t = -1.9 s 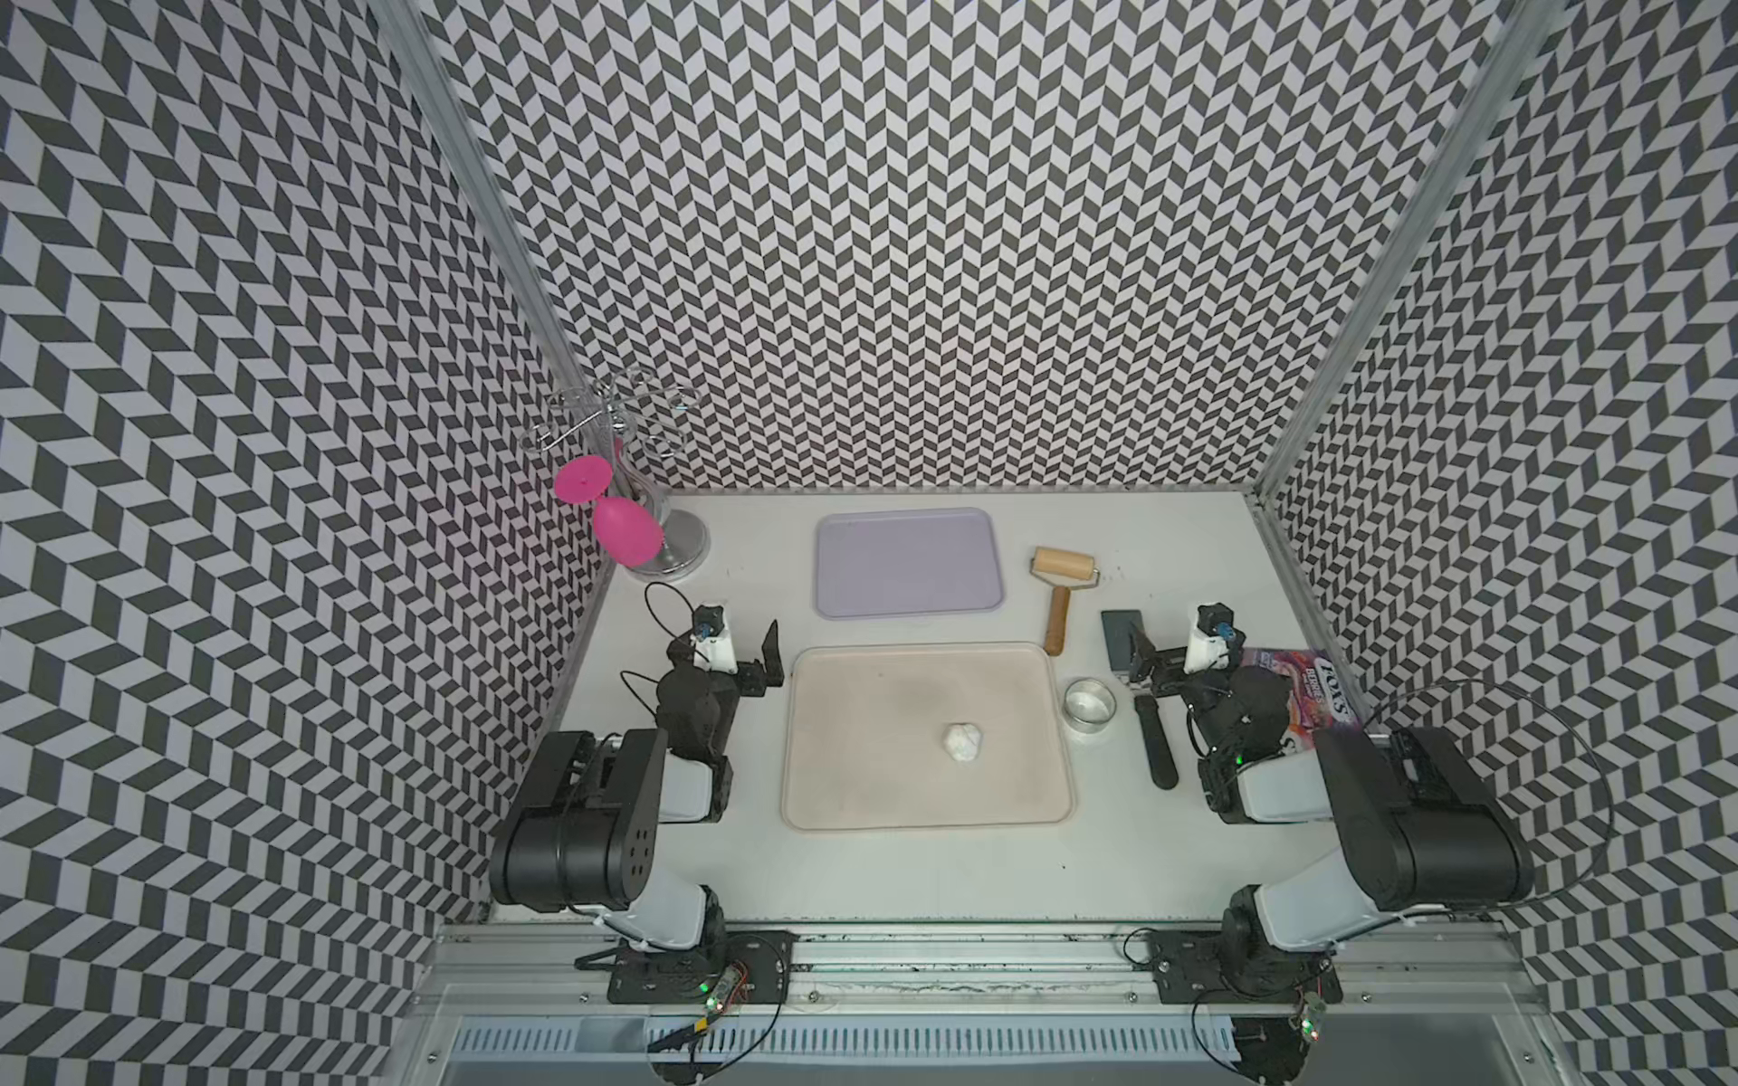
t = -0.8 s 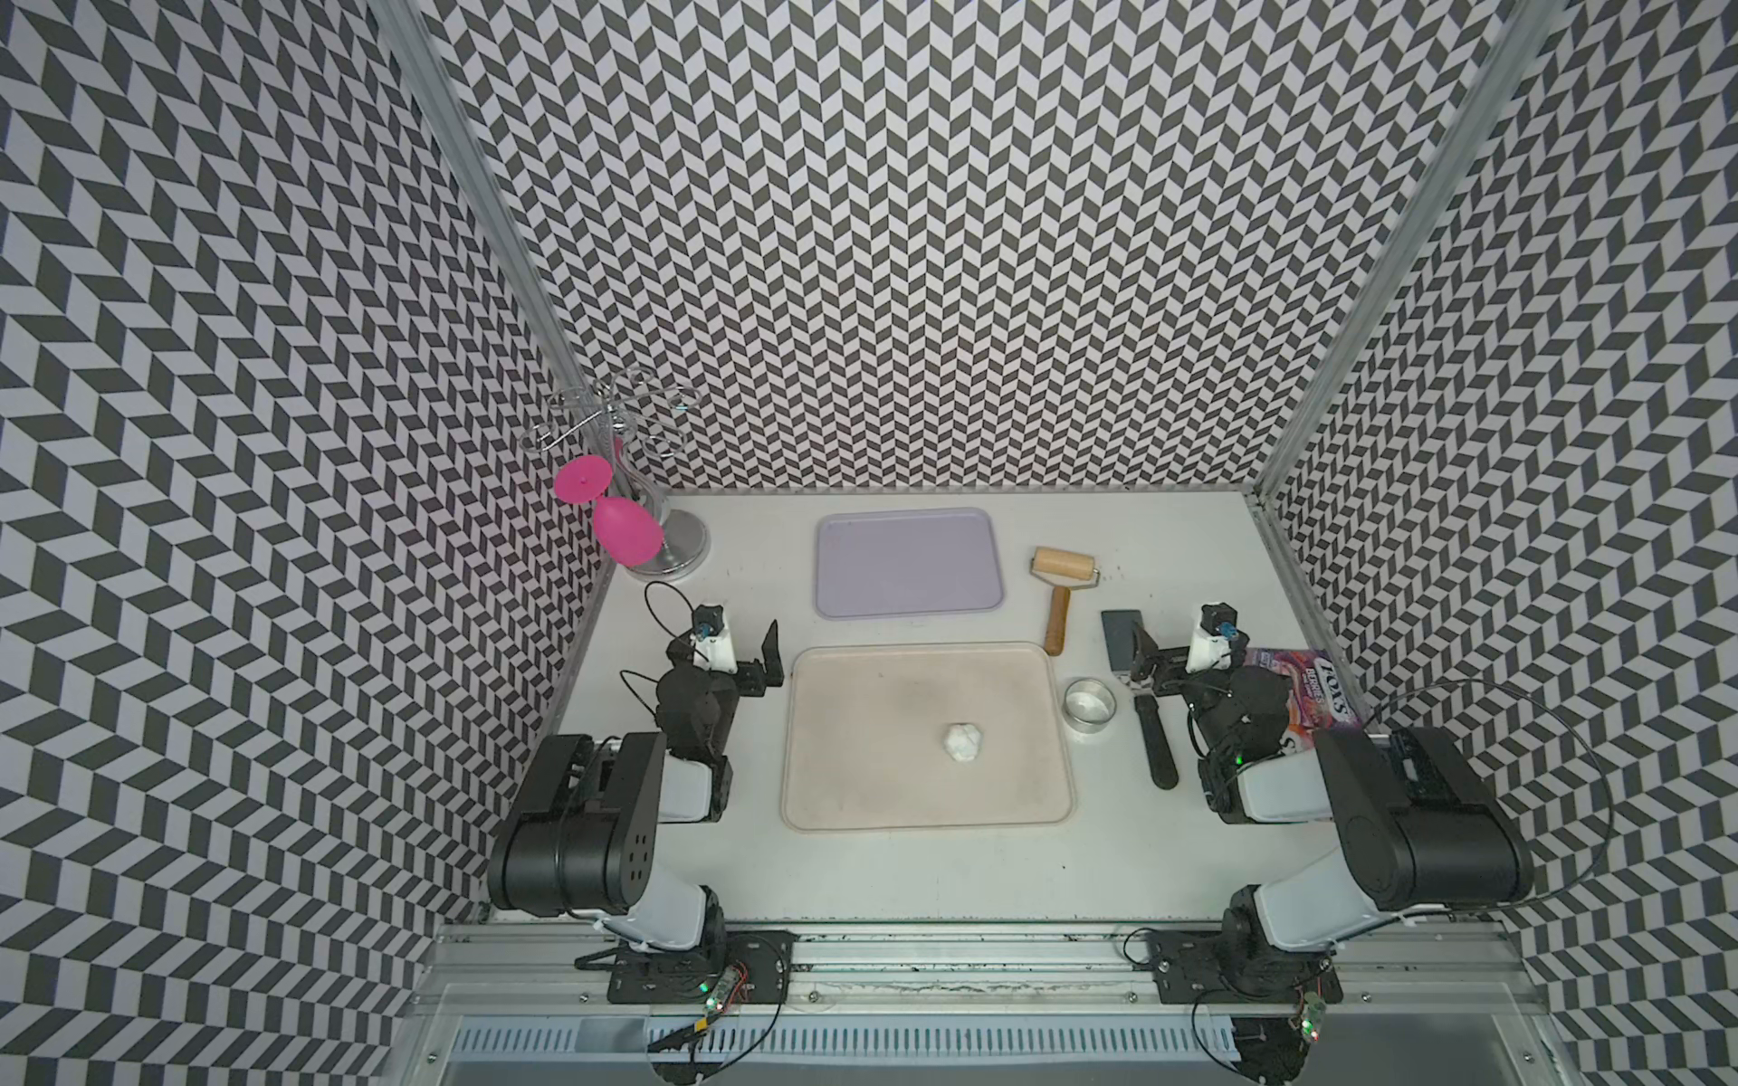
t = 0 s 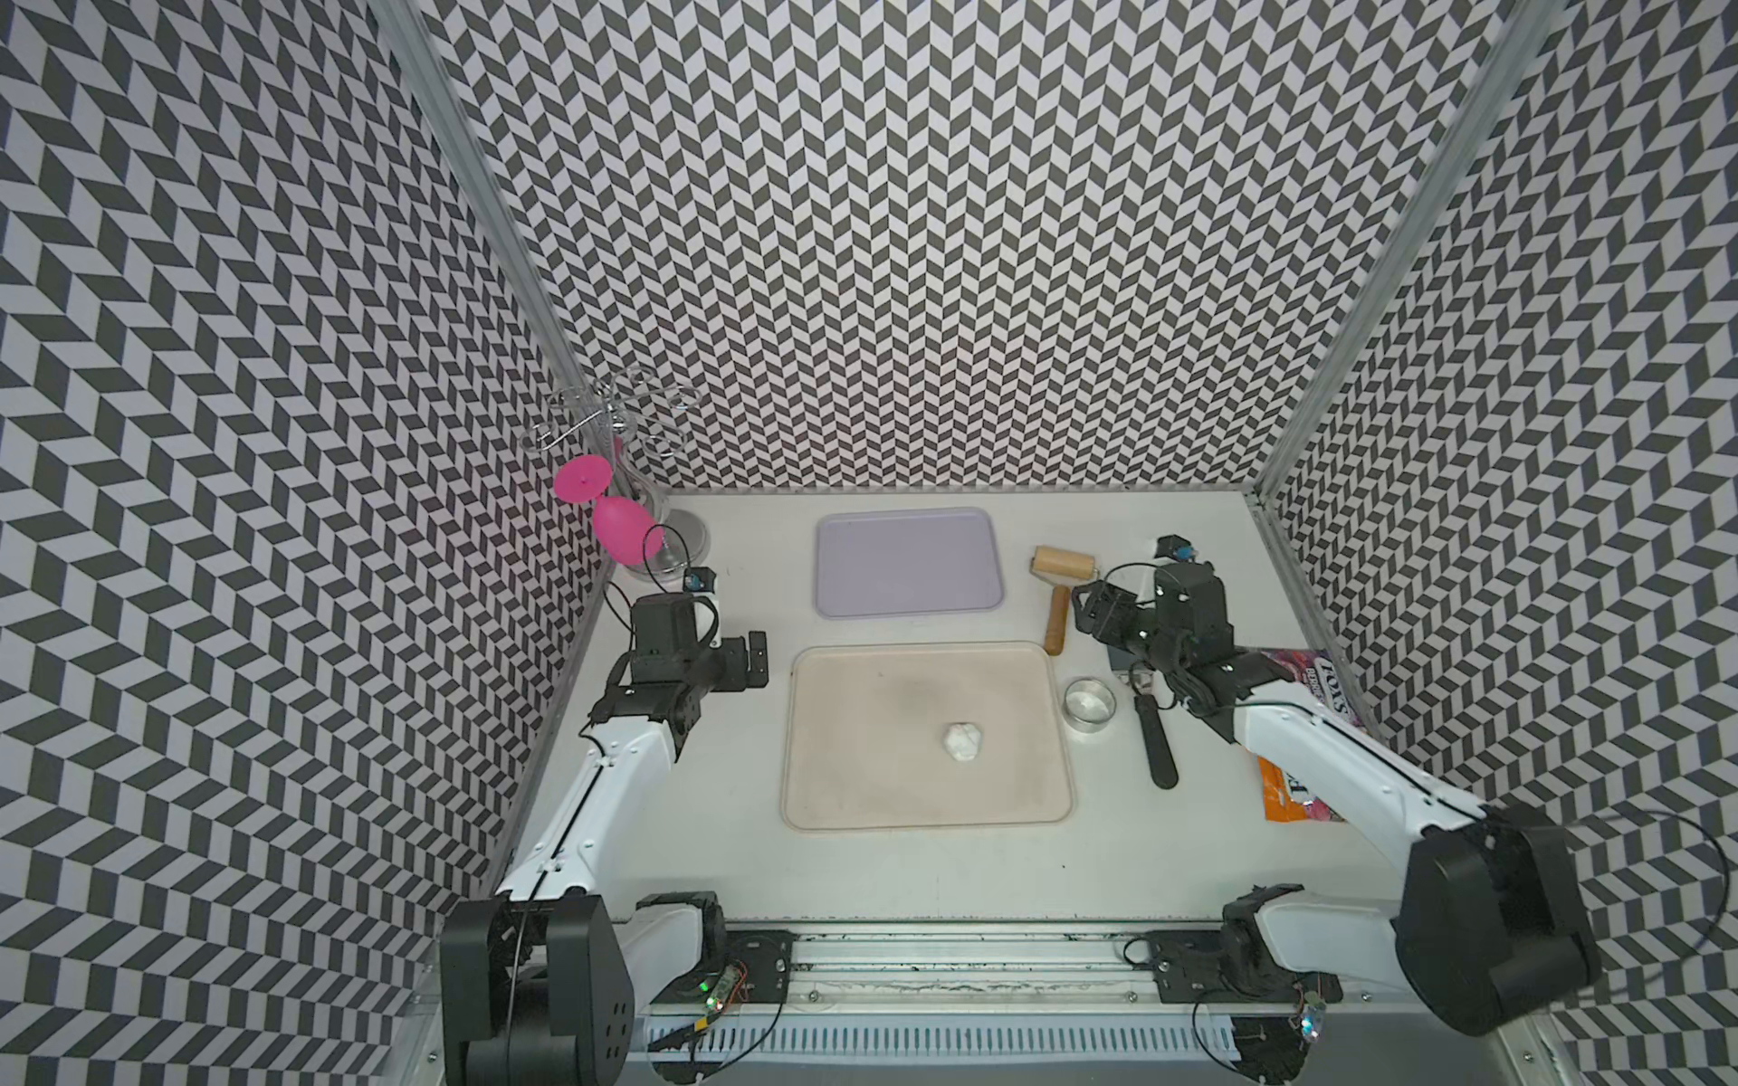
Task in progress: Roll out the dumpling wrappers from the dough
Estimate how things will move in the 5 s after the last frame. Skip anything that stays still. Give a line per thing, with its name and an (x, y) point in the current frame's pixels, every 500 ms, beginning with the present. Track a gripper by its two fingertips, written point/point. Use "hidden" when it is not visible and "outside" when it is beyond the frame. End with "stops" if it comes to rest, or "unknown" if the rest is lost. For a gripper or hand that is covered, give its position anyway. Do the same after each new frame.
wooden dough roller: (1062, 589) (1062, 589) (1062, 589) (1063, 588) (1065, 586) (1067, 582) (1025, 573) (955, 574) (928, 585) stops
robot's left gripper: (694, 643)/(763, 642) (688, 639)/(758, 638) (732, 630)/(794, 650) (740, 630)/(800, 652) (746, 631)/(802, 655) (762, 638)/(814, 666) (799, 602)/(846, 636) (883, 595)/(907, 637) (898, 607)/(912, 632) (903, 606)/(910, 619) (908, 610)/(910, 614)
robot's right gripper: (1077, 592)/(1120, 609) (1039, 621)/(1073, 629) (1034, 613)/(1065, 620) (1044, 616)/(1066, 620) (1053, 622)/(1068, 625) (1062, 608)/(1078, 610) (1025, 620)/(1040, 619) (959, 636)/(975, 630) (937, 653)/(954, 644) (928, 658)/(947, 649) (919, 662)/(939, 653)

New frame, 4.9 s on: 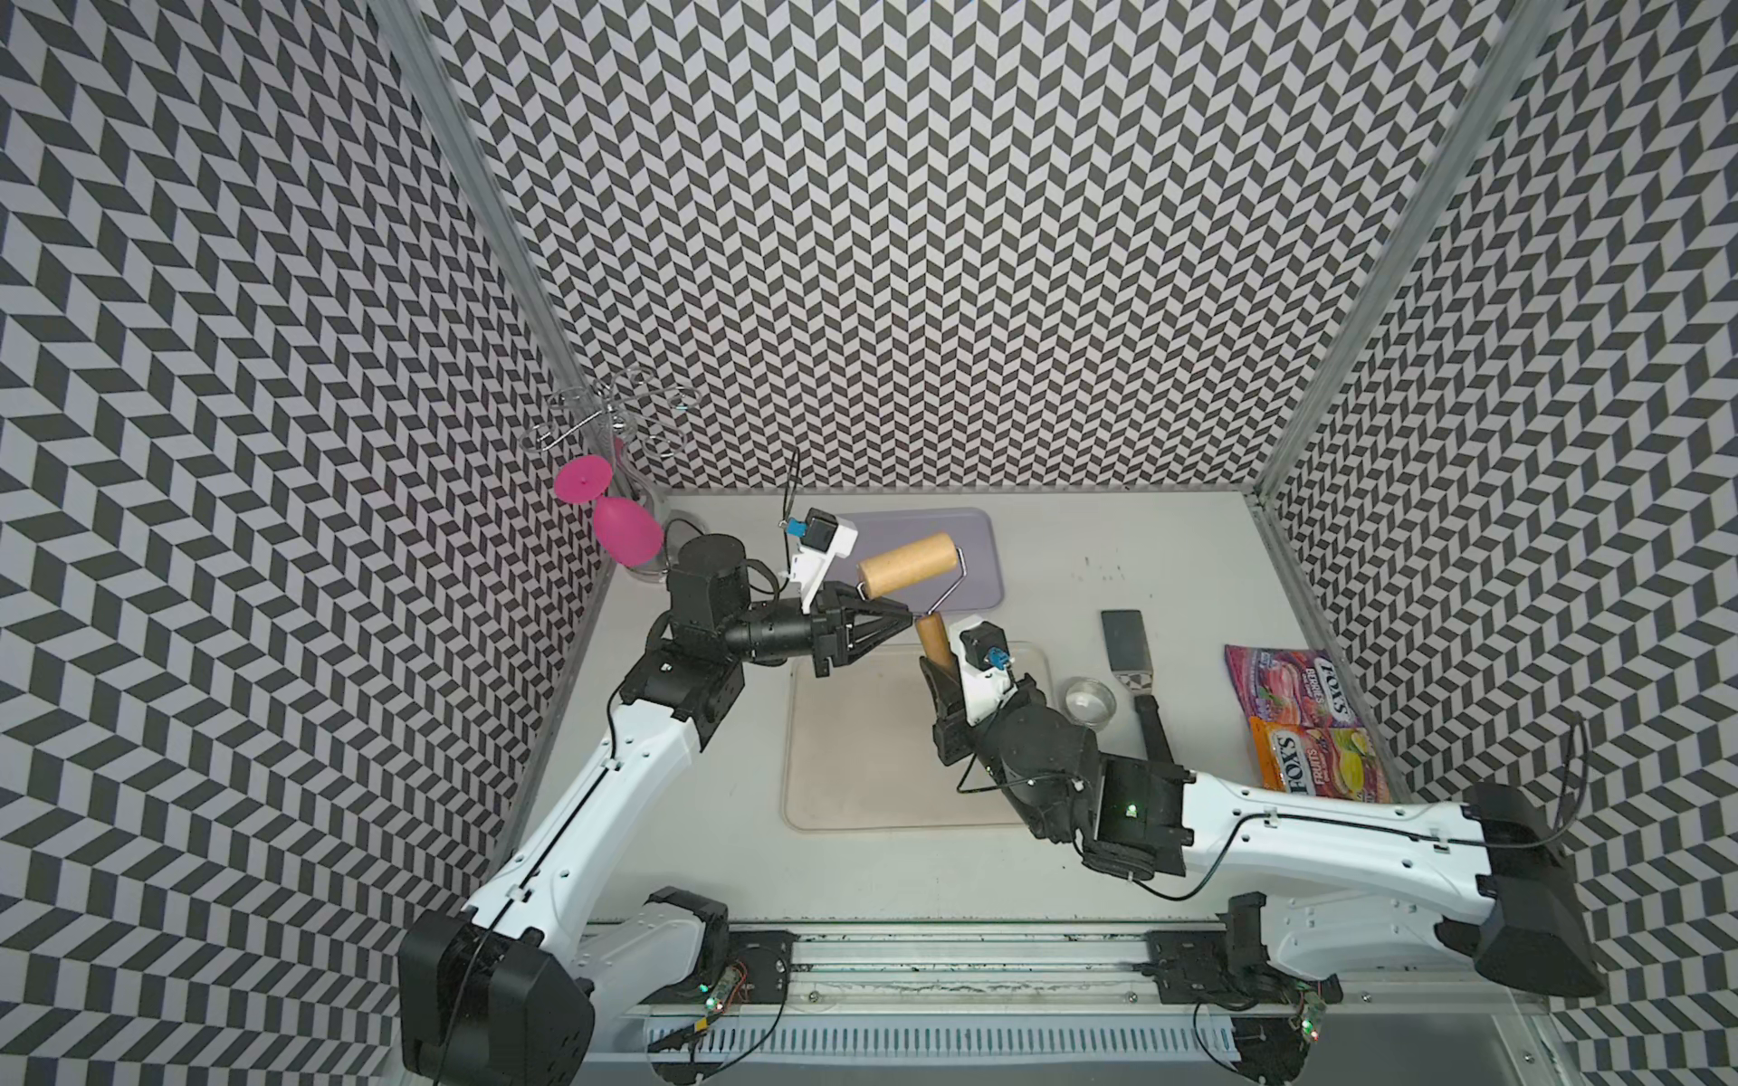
wooden dough roller: (918, 589) (916, 589) (887, 561) (868, 548) (855, 546) (846, 546) (843, 546) (840, 546) (857, 538) (913, 543) (956, 633)
robot's left gripper: (906, 608)/(910, 615) (907, 610)/(909, 612) (877, 573)/(878, 574) (862, 559)/(863, 560) (844, 553)/(844, 552) (841, 554)/(842, 553) (842, 557)/(842, 555) (839, 556)/(839, 554) (837, 561)/(842, 554) (763, 551)/(818, 554) (761, 657)/(812, 680)
robot's right gripper: (921, 662)/(941, 652) (913, 663)/(940, 651) (943, 644)/(983, 640) (927, 641)/(934, 652) (886, 597)/(887, 608) (874, 590)/(871, 599) (872, 580)/(870, 590) (864, 583)/(864, 588) (872, 580)/(874, 585) (947, 537)/(957, 541) (985, 668)/(998, 667)

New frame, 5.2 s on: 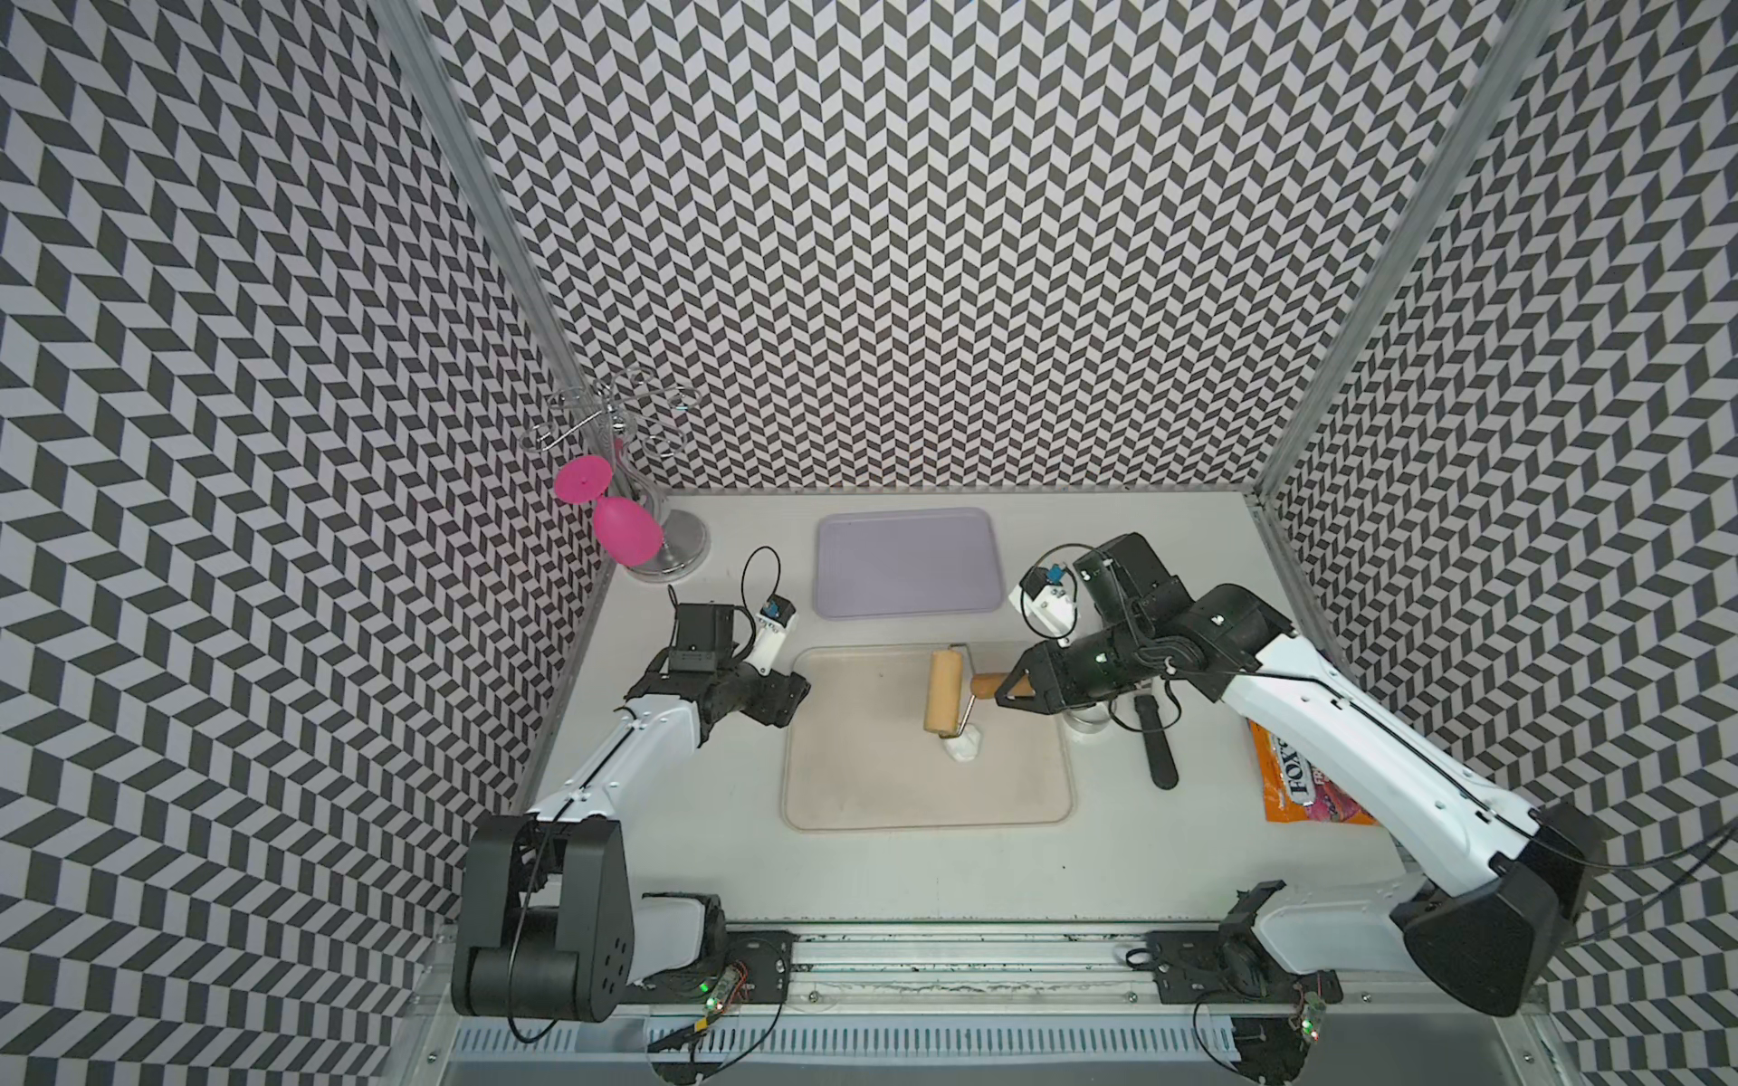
wooden dough roller: (964, 690) (994, 692) (994, 692) (959, 717) (948, 703) (899, 790) (892, 810) (886, 749) (877, 691) (910, 711) (928, 733)
white dough piece: (961, 741) (961, 741) (940, 782) (899, 869) (877, 820) (877, 820) hidden (910, 766) (893, 757) stops
beige tray: (926, 736) (926, 736) (888, 790) (883, 790) (855, 744) stops
robot's left gripper: (766, 665)/(808, 688) (780, 696)/(805, 710) (790, 685)/(792, 686) (784, 685)/(785, 686) (744, 673)/(747, 673) (722, 685)/(752, 691) (740, 687)/(743, 688) (741, 688)/(744, 688) (743, 687)/(745, 687) (749, 682)/(752, 683) (759, 678)/(761, 678)
robot's right gripper: (998, 699)/(1012, 697) (1016, 699)/(1032, 696) (1012, 698)/(1028, 694) (981, 720)/(996, 715) (971, 710)/(986, 707) (934, 794)/(946, 784) (921, 824)/(934, 813) (906, 764)/(920, 754) (874, 660)/(889, 652) (935, 724)/(951, 716) (960, 765)/(976, 757)

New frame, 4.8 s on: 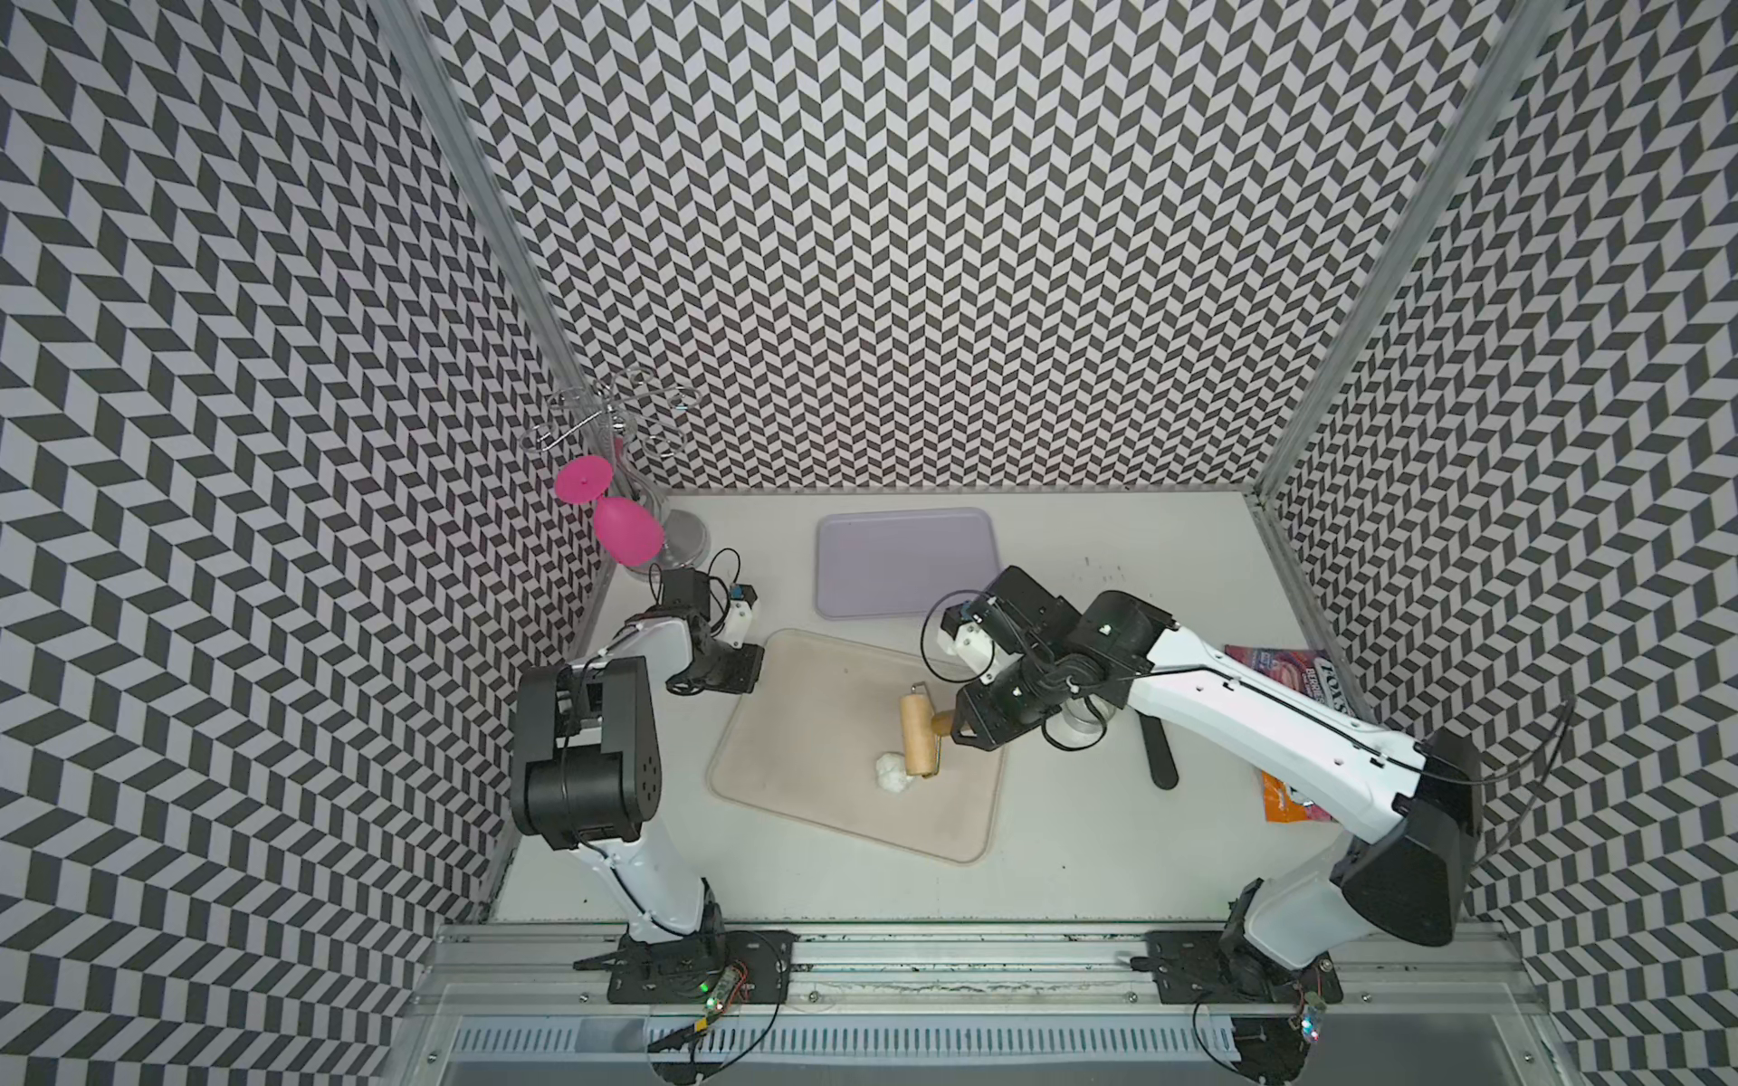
wooden dough roller: (934, 730) (918, 738) (902, 745) (868, 692) (941, 664) (996, 651) (978, 660) (962, 658) (959, 695) (972, 714) (964, 719)
white dough piece: (894, 771) (892, 770) (891, 769) (925, 708) (965, 684) (970, 688) (959, 711) (952, 737) stops
robot's right gripper: (954, 738)/(970, 730) (953, 787)/(968, 779) (926, 766)/(942, 758) (892, 700)/(907, 694) (944, 671)/(961, 665) (1007, 657)/(1026, 651) (985, 668)/(1002, 662) (975, 669)/(991, 663) (974, 700)/(991, 693) (985, 719)/(1002, 712) (974, 722)/(991, 715)

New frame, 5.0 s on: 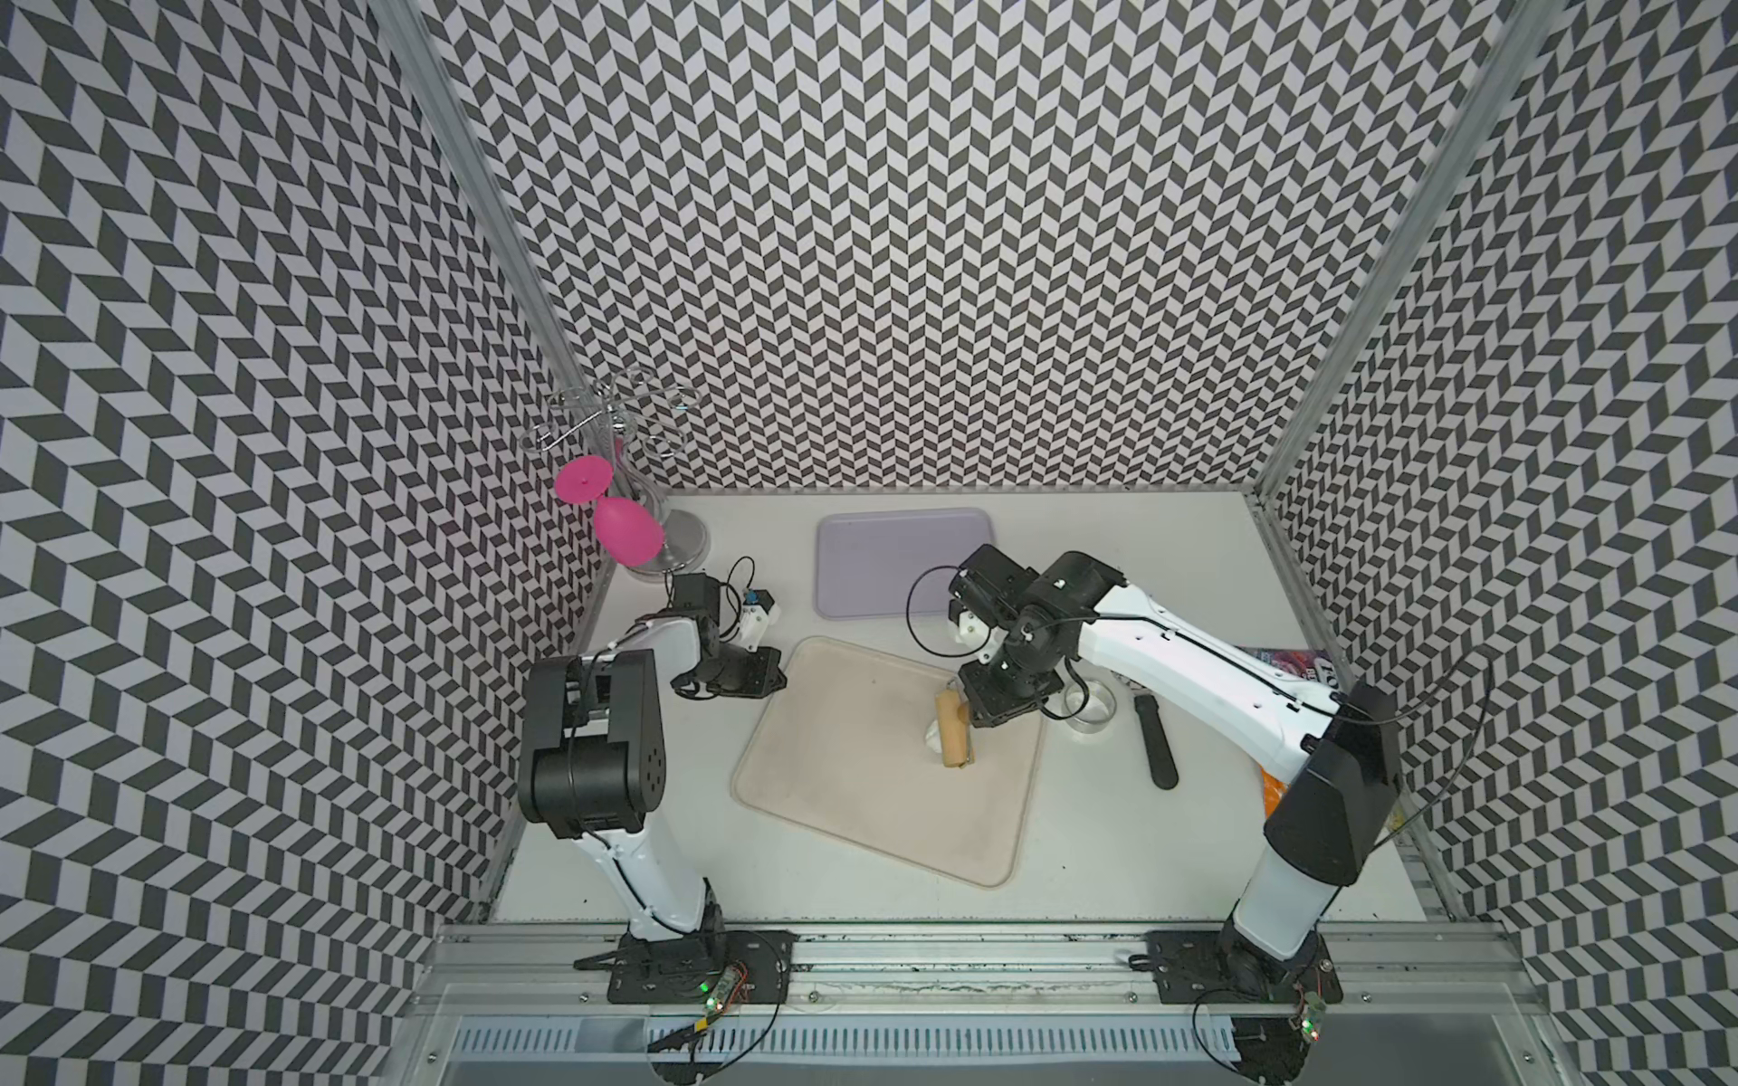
wooden dough roller: (964, 719) (961, 722) (959, 725) (956, 728) (952, 726) (949, 725) (945, 726) (940, 728) (926, 729) (889, 732) (850, 737)
white dough piece: (942, 736) (941, 736) (940, 736) (940, 736) (938, 736) (935, 736) (933, 736) (930, 736) (921, 736) (898, 736) (880, 738)
robot's right gripper: (974, 722)/(991, 715) (974, 725)/(991, 718) (971, 727)/(988, 720) (967, 724)/(984, 718) (964, 722)/(981, 717) (959, 722)/(976, 717) (956, 722)/(972, 717) (953, 721)/(969, 717) (947, 721)/(963, 718) (909, 724)/(923, 722) (871, 724)/(885, 719)

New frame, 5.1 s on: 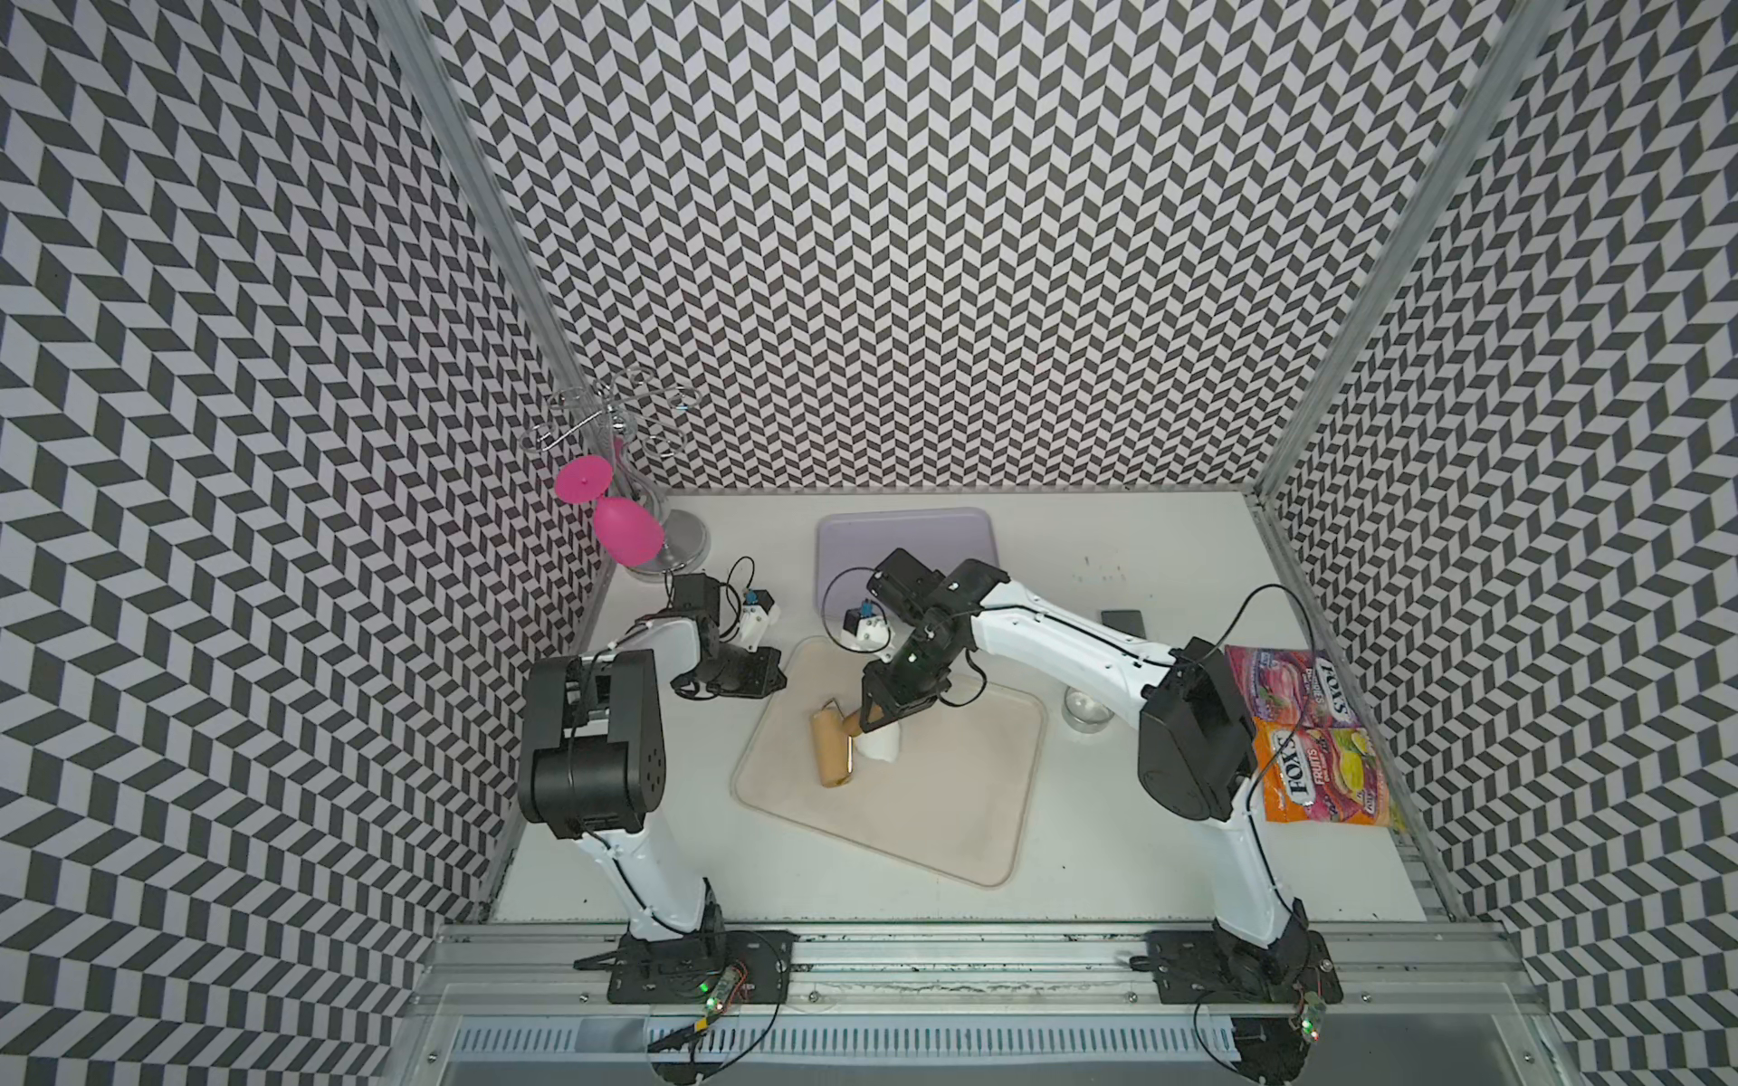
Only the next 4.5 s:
wooden dough roller: (844, 738) (858, 695) (888, 703) (894, 717) (894, 719) (897, 715) (902, 709) (925, 691) (887, 720) (866, 722)
robot's right gripper: (865, 725)/(878, 720) (877, 688)/(893, 682) (899, 699)/(916, 692) (901, 713)/(918, 706) (899, 716)/(915, 709) (899, 714)/(915, 707) (915, 706)/(932, 700) (950, 678)/(968, 682) (894, 720)/(912, 723) (878, 717)/(896, 717)

